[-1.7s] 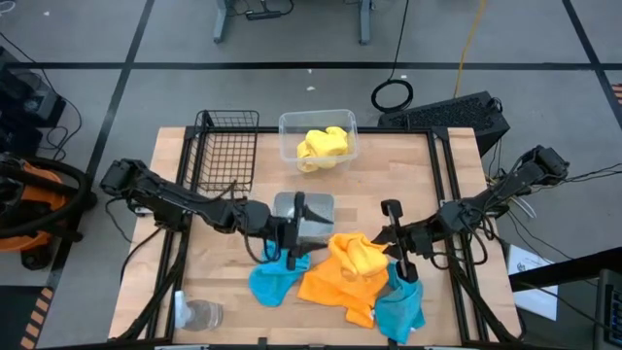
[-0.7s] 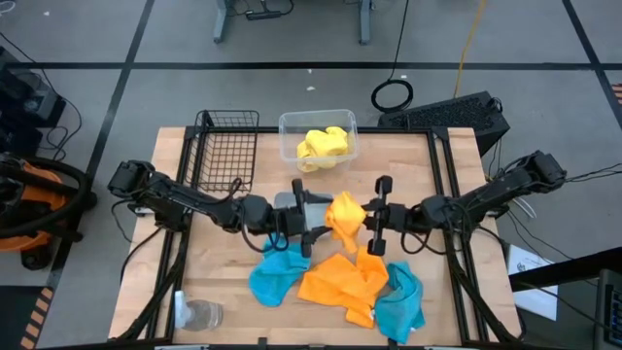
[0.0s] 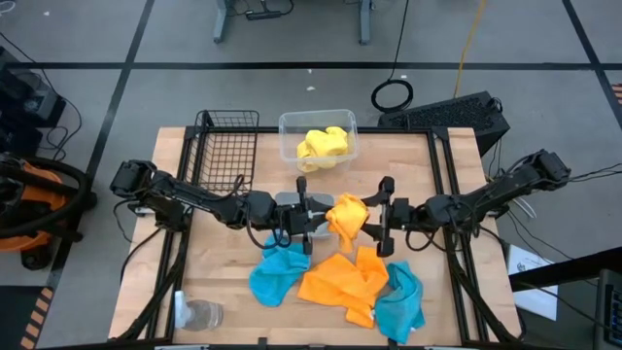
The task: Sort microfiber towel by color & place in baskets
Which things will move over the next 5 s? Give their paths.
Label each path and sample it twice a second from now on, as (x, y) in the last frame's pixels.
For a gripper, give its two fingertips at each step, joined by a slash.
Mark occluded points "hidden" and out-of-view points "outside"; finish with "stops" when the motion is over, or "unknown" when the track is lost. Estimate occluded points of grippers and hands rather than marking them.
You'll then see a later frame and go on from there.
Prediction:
orange microfiber towel: (347, 218) (346, 214) (345, 214) (344, 219) (344, 218) (345, 216) (332, 220) (320, 217) (307, 214) (299, 212) (302, 212)
robot's left gripper: (341, 210)/(341, 213) (341, 208)/(341, 210) (341, 201)/(341, 203) (341, 210)/(341, 212) (341, 206)/(341, 215) (322, 206)/(323, 228) (292, 193)/(298, 214) (260, 171)/(272, 188) (265, 173)/(275, 191) (292, 197)/(293, 218) (299, 198)/(298, 214)
robot's right gripper: (350, 222)/(351, 204) (348, 232)/(347, 209) (346, 237)/(344, 214) (341, 224)/(341, 204) (338, 217)/(338, 215) (341, 216)/(341, 215) (329, 218)/(329, 217) (316, 203)/(316, 203) (302, 208)/(302, 208) (299, 212)/(300, 210) (299, 215)/(302, 206)

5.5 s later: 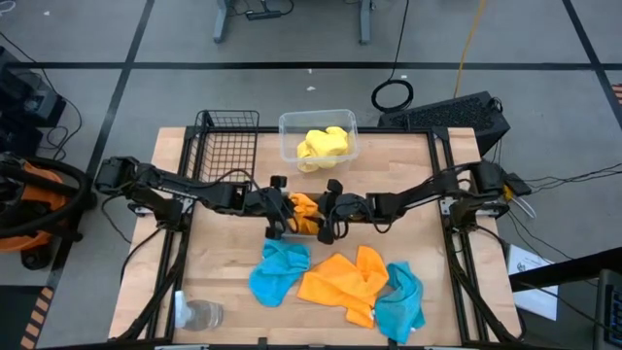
robot's left gripper: (297, 207)/(297, 209) (297, 209)/(296, 210) (297, 205)/(297, 214) (300, 195)/(300, 210) (300, 202)/(300, 204) (298, 207)/(298, 208) (304, 206)/(304, 208) (305, 209)/(305, 210) (305, 205)/(305, 207) (304, 214)/(304, 216) (306, 221)/(306, 222)
robot's right gripper: (305, 217)/(308, 205) (310, 217)/(312, 206) (305, 212)/(306, 211) (306, 212)/(306, 212) (312, 213)/(312, 213) (315, 218)/(315, 218) (326, 224)/(326, 224) (347, 266)/(347, 266) (354, 283)/(354, 279) (354, 289)/(354, 273) (355, 281)/(355, 280)

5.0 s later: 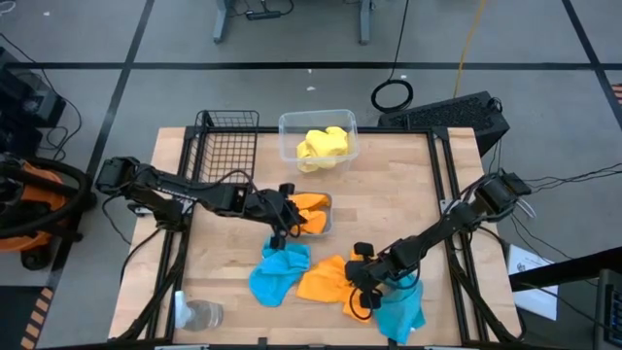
orange microfiber towel: (341, 284) (341, 262) (337, 228) (329, 219) (321, 212) (318, 212) (322, 209) (327, 214) (332, 216) (336, 221) (333, 234)
robot's left gripper: (306, 221)/(306, 222) (318, 227)/(317, 228) (314, 227)/(314, 229) (299, 242)/(300, 252) (276, 244)/(281, 266) (311, 212)/(315, 235) (330, 214)/(331, 238) (332, 222)/(332, 229) (332, 222)/(332, 222) (332, 224)/(332, 224) (331, 241)/(331, 241)
robot's right gripper: (355, 281)/(355, 280) (355, 265)/(355, 264) (359, 228)/(359, 227) (347, 220)/(347, 219) (346, 207)/(346, 206) (334, 214)/(335, 213) (331, 207)/(331, 206) (328, 205)/(328, 204) (342, 220)/(345, 206) (364, 246)/(365, 228) (351, 250)/(354, 231)

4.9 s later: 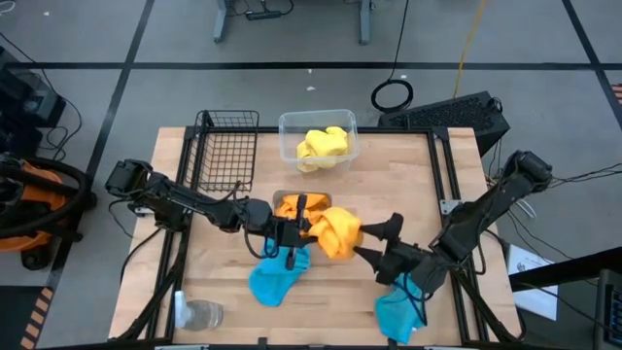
orange microfiber towel: (335, 232) (324, 240) (328, 242) (330, 235) (348, 237) (338, 242) (329, 245) (329, 238) (328, 228) (323, 225) (317, 238)
robot's left gripper: (331, 238)/(331, 239) (329, 249)/(329, 249) (329, 247)/(327, 252) (329, 236)/(322, 256) (314, 238)/(306, 258) (316, 219)/(313, 240) (327, 231)/(324, 253) (327, 226)/(326, 242) (326, 224)/(326, 225) (323, 209)/(323, 210) (313, 235)/(313, 235)
robot's right gripper: (355, 247)/(358, 227) (332, 252)/(336, 234) (329, 257)/(331, 243) (339, 238)/(339, 237) (357, 232)/(357, 232) (353, 247)/(353, 247) (333, 237)/(333, 236) (329, 225)/(330, 221) (336, 230)/(344, 213) (343, 235)/(351, 217) (343, 250)/(344, 231)

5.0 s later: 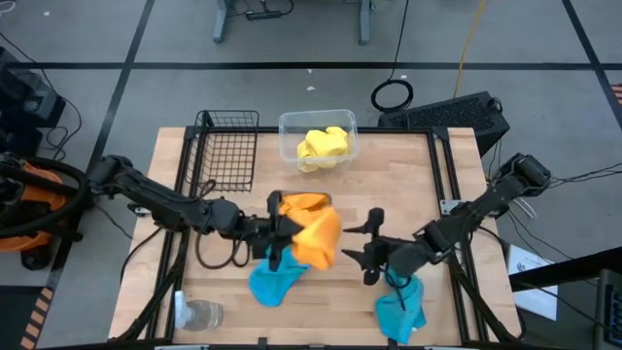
orange microfiber towel: (317, 238) (311, 248) (305, 249) (305, 225) (305, 203) (310, 203) (315, 201) (319, 201) (323, 206) (328, 210) (328, 209)
robot's left gripper: (313, 235)/(313, 235) (306, 249)/(306, 250) (309, 241)/(309, 242) (312, 210)/(312, 210) (303, 182)/(304, 182) (310, 198)/(311, 198) (311, 211)/(311, 214) (308, 219)/(306, 237) (301, 215)/(303, 236) (321, 200)/(327, 230) (329, 198)/(332, 216)
robot's right gripper: (343, 250)/(344, 231) (333, 257)/(331, 238) (311, 263)/(308, 237) (303, 248)/(304, 226) (310, 229)/(316, 207) (308, 209)/(316, 191) (314, 198)/(314, 196) (326, 190)/(326, 189) (334, 201)/(334, 201) (330, 203)/(330, 203) (329, 207)/(330, 207)

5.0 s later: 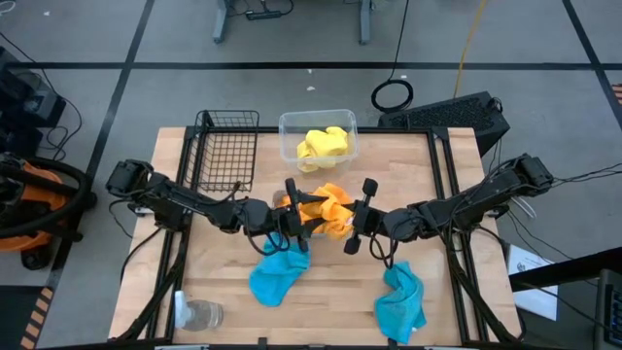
orange microfiber towel: (328, 209) (325, 206) (321, 208) (325, 209) (325, 206) (326, 207) (325, 211) (325, 216) (326, 220) (326, 215) (312, 216)
robot's left gripper: (329, 198)/(332, 216) (325, 198)/(325, 199) (317, 200)/(318, 200) (318, 199)/(318, 199) (318, 198)/(318, 199) (320, 201)/(320, 202) (322, 211)/(322, 211) (325, 222)/(325, 222) (326, 230)/(326, 232) (320, 215)/(321, 226) (298, 207)/(299, 228)
robot's right gripper: (329, 207)/(330, 207) (333, 218)/(338, 203) (337, 236)/(343, 213) (352, 251)/(357, 224) (364, 269)/(365, 240) (338, 236)/(342, 224) (336, 225)/(338, 220) (327, 230)/(336, 207) (325, 225)/(329, 212) (327, 211)/(327, 210) (316, 209)/(316, 209)

